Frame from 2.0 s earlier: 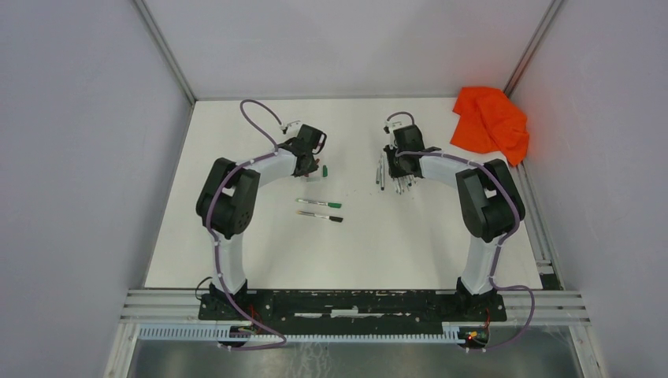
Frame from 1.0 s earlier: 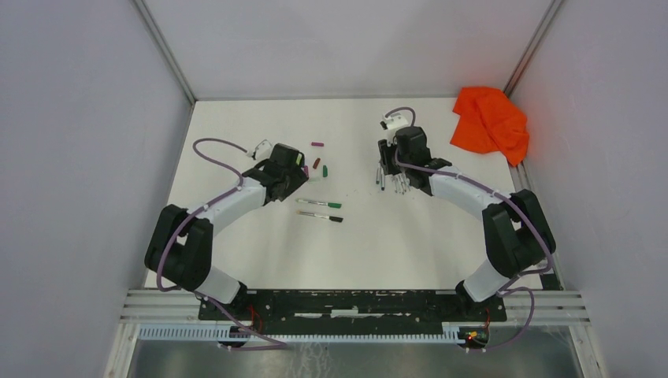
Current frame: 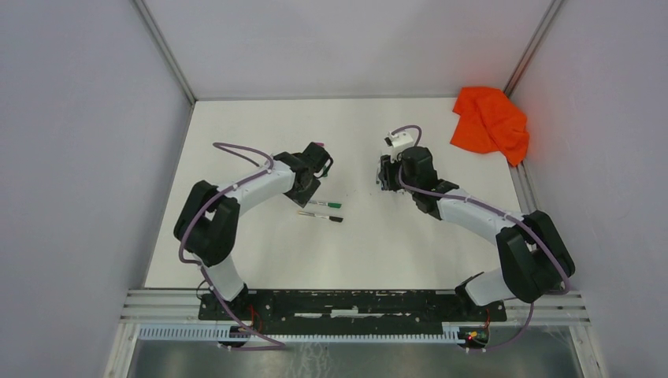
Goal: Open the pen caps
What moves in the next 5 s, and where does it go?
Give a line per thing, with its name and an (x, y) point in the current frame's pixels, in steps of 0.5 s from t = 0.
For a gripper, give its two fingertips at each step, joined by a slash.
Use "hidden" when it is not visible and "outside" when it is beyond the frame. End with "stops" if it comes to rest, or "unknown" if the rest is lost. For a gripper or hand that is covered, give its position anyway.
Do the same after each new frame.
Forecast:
white pen body (green pen): (315, 203) (315, 203) (315, 203) (314, 205) (322, 194) (330, 180) (336, 172) (337, 170) (337, 169) (336, 172) (340, 169)
robot's left gripper: (303, 201)/(310, 191) (302, 205)/(308, 196) (301, 206)/(306, 197) (304, 201)/(304, 201) (314, 188)/(314, 188) (324, 163)/(324, 163) (331, 160)/(331, 160) (332, 156)/(332, 156) (331, 158)/(331, 158) (327, 162)/(334, 158) (332, 157)/(332, 157)
robot's right gripper: (380, 174)/(388, 171) (380, 177)/(389, 174) (382, 181)/(390, 179) (385, 183)/(393, 180) (373, 187)/(381, 182) (349, 194)/(356, 187) (341, 192)/(347, 185) (340, 192)/(345, 188) (343, 184)/(343, 184) stops

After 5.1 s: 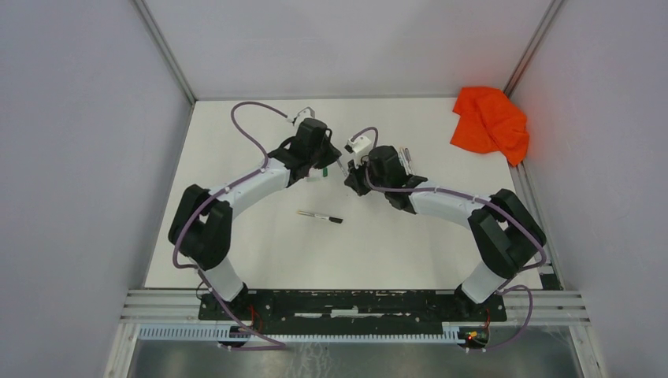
white pen body (green pen): (341, 167) (351, 159) (348, 148) (335, 123) (311, 130) (315, 143) (335, 150) (356, 159) (362, 170) (368, 174) (374, 176)
robot's left gripper: (337, 153)/(337, 153) (347, 152)/(347, 152) (348, 145)/(348, 145) (333, 106)/(333, 106) (296, 111)/(296, 111) (301, 123)/(301, 123) (308, 126)/(308, 126) (360, 137)/(360, 137) (366, 155)/(366, 155) (373, 160)/(374, 160) (371, 163)/(379, 162)
robot's right gripper: (347, 181)/(347, 181) (362, 176)/(362, 176) (359, 172)/(359, 172) (356, 190)/(356, 190) (337, 166)/(337, 166) (327, 163)/(330, 162) (343, 162)/(348, 162) (388, 155)/(394, 155) (404, 165)/(411, 165) (405, 172)/(413, 171) (407, 171)/(415, 170)

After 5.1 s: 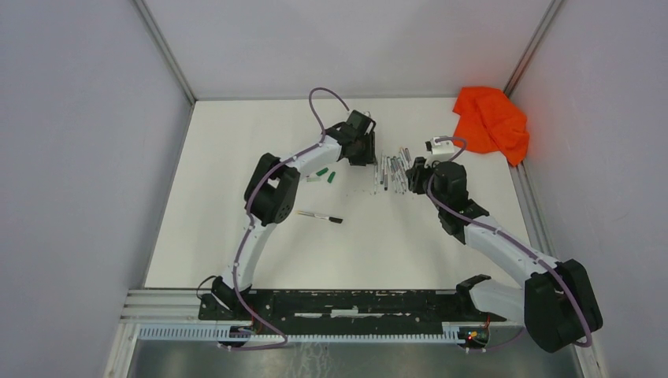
white pen body (black pen): (316, 215) (316, 215) (316, 215) (316, 215) (316, 215) (319, 210) (322, 204) (328, 193) (338, 189) (346, 185) (348, 186)
black pen cap: (336, 219) (336, 219) (336, 219) (336, 219) (336, 219) (336, 218) (335, 216) (337, 209) (345, 205) (352, 202) (353, 202)
robot's left gripper: (367, 164)/(376, 163) (328, 160)/(345, 153) (298, 203)/(314, 182) (301, 217)/(312, 197) (305, 220)/(312, 206) (306, 220)/(309, 213) (309, 217)/(309, 217) (323, 179)/(323, 179) (341, 171)/(341, 171) stops
robot's right gripper: (407, 171)/(415, 170) (385, 189)/(392, 186) (377, 195)/(384, 191) (375, 193)/(382, 189) (375, 194)/(382, 190) (378, 198)/(385, 194) (379, 199)/(385, 195) (366, 208)/(372, 203) (356, 212)/(363, 206) (348, 209)/(355, 203) (347, 204)/(349, 202)

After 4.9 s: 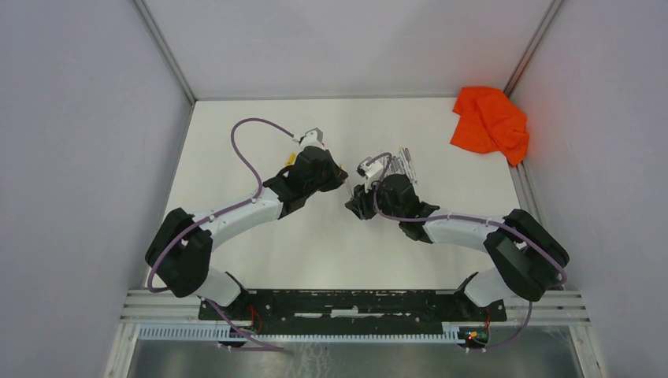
white pen body (black pen): (348, 186) (349, 188) (350, 188) (355, 177) (340, 174) (320, 175) (310, 176) (327, 170) (344, 165) (359, 176) (365, 182)
black pen cap: (353, 202) hidden hidden hidden hidden hidden hidden hidden (335, 176) stops
robot's left gripper: (345, 174)/(345, 174) (345, 176)/(347, 175) (348, 178)/(348, 178) (349, 165)/(349, 165) (326, 139)/(326, 139) (304, 151)/(304, 151) (294, 162)/(294, 162) (300, 164)/(300, 164) (340, 147)/(340, 147) (360, 163)/(360, 163) (362, 173)/(368, 172)
robot's right gripper: (345, 205)/(350, 201) (350, 202)/(350, 202) (349, 205)/(349, 205) (354, 194)/(354, 194) (376, 207)/(376, 207) (356, 180)/(356, 180) (335, 173)/(336, 172) (334, 175)/(342, 172) (372, 158)/(382, 157) (402, 168)/(415, 167) (408, 176)/(425, 175)

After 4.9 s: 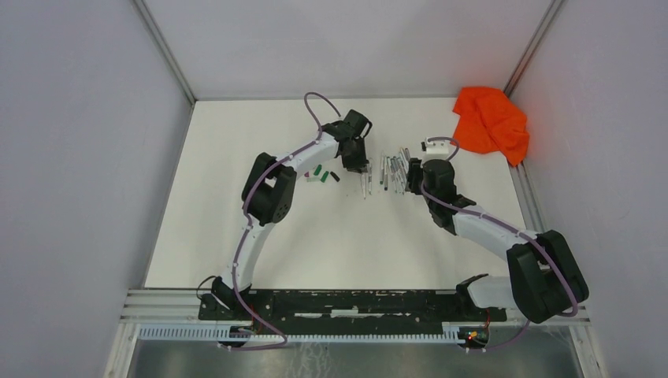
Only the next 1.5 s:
robot's left gripper: (363, 172)/(366, 171) (352, 171)/(371, 168) (314, 163)/(344, 158) (266, 192)/(295, 181)
robot's right gripper: (408, 174)/(423, 174) (406, 174)/(434, 173) (417, 184)/(447, 183) (416, 194)/(447, 192)

